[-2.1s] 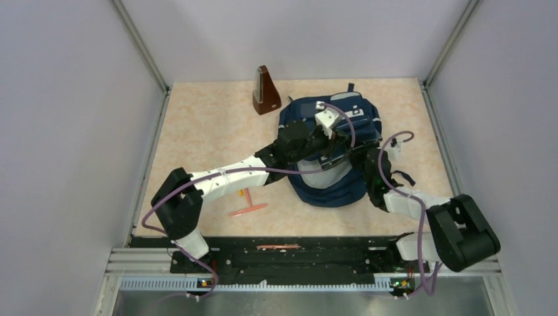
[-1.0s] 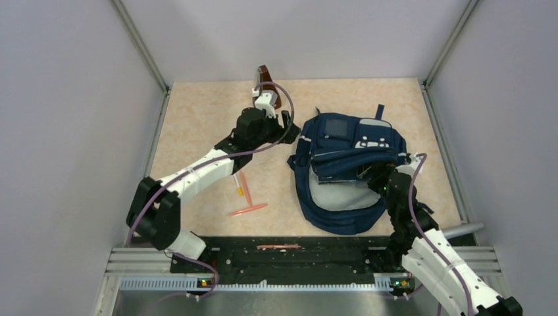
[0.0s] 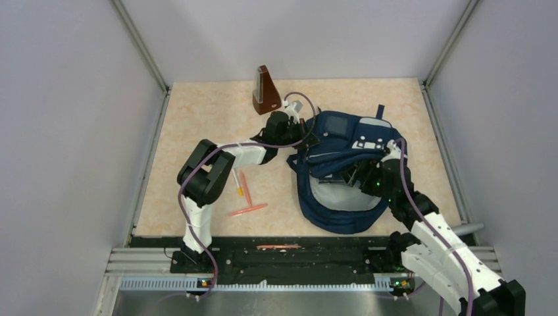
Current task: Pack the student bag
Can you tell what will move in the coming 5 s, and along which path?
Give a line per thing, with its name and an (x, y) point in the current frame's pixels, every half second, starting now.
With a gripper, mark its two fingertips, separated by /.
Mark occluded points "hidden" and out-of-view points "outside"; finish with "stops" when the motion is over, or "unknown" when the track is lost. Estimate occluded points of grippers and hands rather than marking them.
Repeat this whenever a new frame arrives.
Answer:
navy blue backpack: (346, 170) (328, 161) (314, 155) (313, 155) (313, 154) (312, 150) stops
robot's left gripper: (319, 141)/(319, 141) (293, 134)/(293, 134) (277, 132)/(278, 131) (261, 129)/(270, 127) (262, 146)/(269, 146) (260, 153)/(268, 154) (269, 153)/(278, 158) (266, 150)/(276, 154) (273, 145)/(279, 148) (277, 147)/(277, 147) (279, 157)/(279, 157)
robot's right gripper: (343, 174)/(360, 181) (336, 201)/(355, 203) (334, 203)/(352, 203) (334, 166)/(353, 171) (336, 168)/(355, 175) (343, 171)/(344, 171) (350, 153)/(350, 153) stops

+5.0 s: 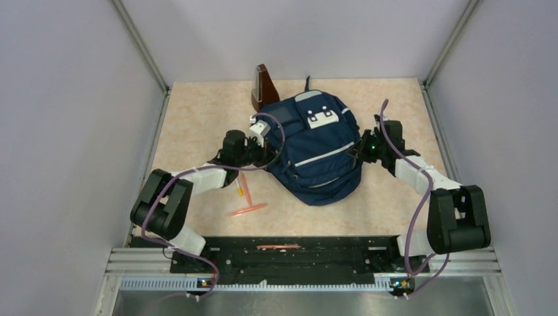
robot's left gripper: (279, 158)/(279, 158) (275, 161)/(278, 162) (271, 162)/(278, 164) (272, 162)/(278, 164) (276, 159)/(280, 161) (278, 161)/(278, 161) (284, 175)/(284, 175) (295, 188)/(295, 188) (308, 191)/(308, 191) (305, 190)/(316, 192) (285, 175)/(297, 174)
robot's right gripper: (349, 152)/(349, 152) (349, 152)/(349, 152) (348, 152)/(348, 152) (348, 152)/(348, 152) (348, 152)/(348, 152) (348, 152)/(348, 152) (348, 152)/(348, 152) (350, 143)/(350, 143) (353, 140)/(353, 141) (350, 140)/(362, 146) (351, 160)/(367, 162)

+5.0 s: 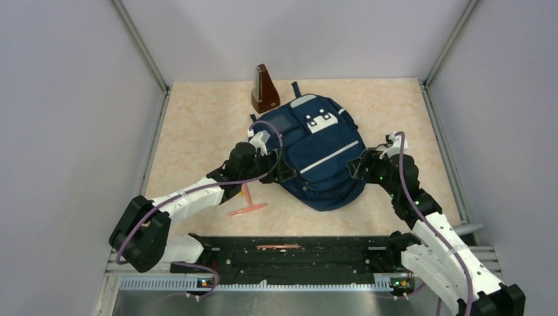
robot's left gripper: (283, 174)/(296, 173) (282, 170)/(291, 166) (282, 170)/(290, 166) (284, 169)/(290, 166) (286, 167)/(288, 166) (286, 167)/(288, 166) (286, 167)/(288, 166) (286, 167)/(287, 166) (286, 167)/(287, 166) (286, 163)/(286, 163) (277, 148)/(278, 148)
robot's right gripper: (349, 162)/(365, 164) (308, 199)/(321, 194) (304, 197)/(314, 193) (307, 192)/(314, 190) (304, 190)/(311, 188) (301, 185)/(306, 184) (301, 187)/(304, 186) (302, 191)/(306, 190) (302, 192)/(306, 191) (306, 186)/(306, 186) (319, 183)/(319, 183)

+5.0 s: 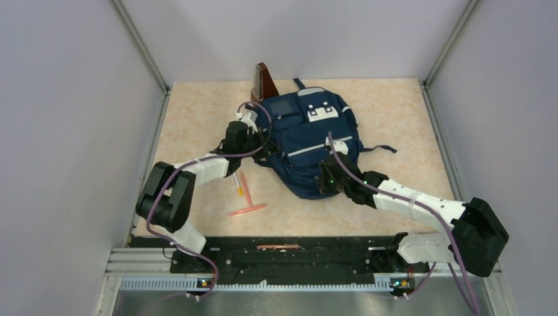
robot's left gripper: (277, 148)/(278, 148) (273, 140)/(274, 140) (278, 130)/(290, 138) (308, 151)/(317, 164) (321, 151)/(327, 161) (319, 160)/(319, 160) (313, 159)/(313, 159) (311, 160)/(311, 160) (310, 152)/(310, 152) (307, 133)/(307, 133) (307, 138)/(307, 138)
robot's right gripper: (319, 183)/(319, 183) (337, 175)/(337, 175) (337, 175)/(337, 175) (336, 176)/(336, 176) (337, 176)/(337, 176) (351, 171)/(351, 171) (355, 158)/(355, 158) (352, 134)/(352, 134) (350, 126)/(366, 123) (340, 148)/(355, 139) (325, 142)/(335, 132)

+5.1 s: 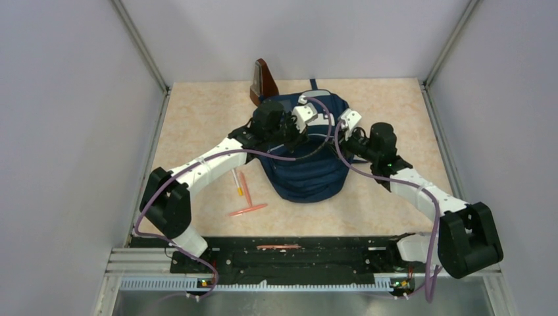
navy blue backpack: (306, 146) (308, 148) (313, 151) stops
orange pen: (246, 189) (246, 189) (246, 189) (246, 189) (246, 189) (247, 189) (247, 189) (248, 189) (260, 180) (290, 165) (312, 166)
robot's left gripper: (307, 138)/(307, 138) (279, 133)/(296, 148) (220, 179)/(242, 173) (225, 186)/(238, 182) (237, 179)/(241, 178) (238, 175)/(238, 175) (237, 180)/(242, 179) (245, 186)/(251, 185) (257, 182)/(257, 182) (289, 172)/(289, 172) (314, 163)/(314, 163)
robot's right gripper: (326, 141)/(332, 134) (337, 135)/(337, 135) (351, 138)/(351, 138) stops

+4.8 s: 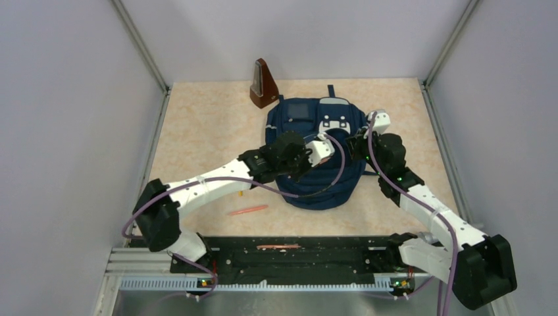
orange pen: (312, 166) hidden hidden (312, 153) (312, 153) (312, 153) (312, 153) (312, 153) (312, 153) (313, 154) hidden
orange pen: (248, 210) (248, 210) (248, 210) (248, 210) (248, 210) (247, 213) (251, 216) (251, 216) (262, 197) (289, 168) hidden
robot's left gripper: (310, 167)/(310, 167) (314, 153)/(314, 153) (304, 153)/(311, 165) (261, 180)/(273, 185) (253, 204)/(266, 208) (252, 206)/(265, 211) (251, 200)/(255, 201) (250, 204)/(256, 204) (265, 188)/(265, 188) (309, 157)/(309, 157) (320, 153)/(320, 153)

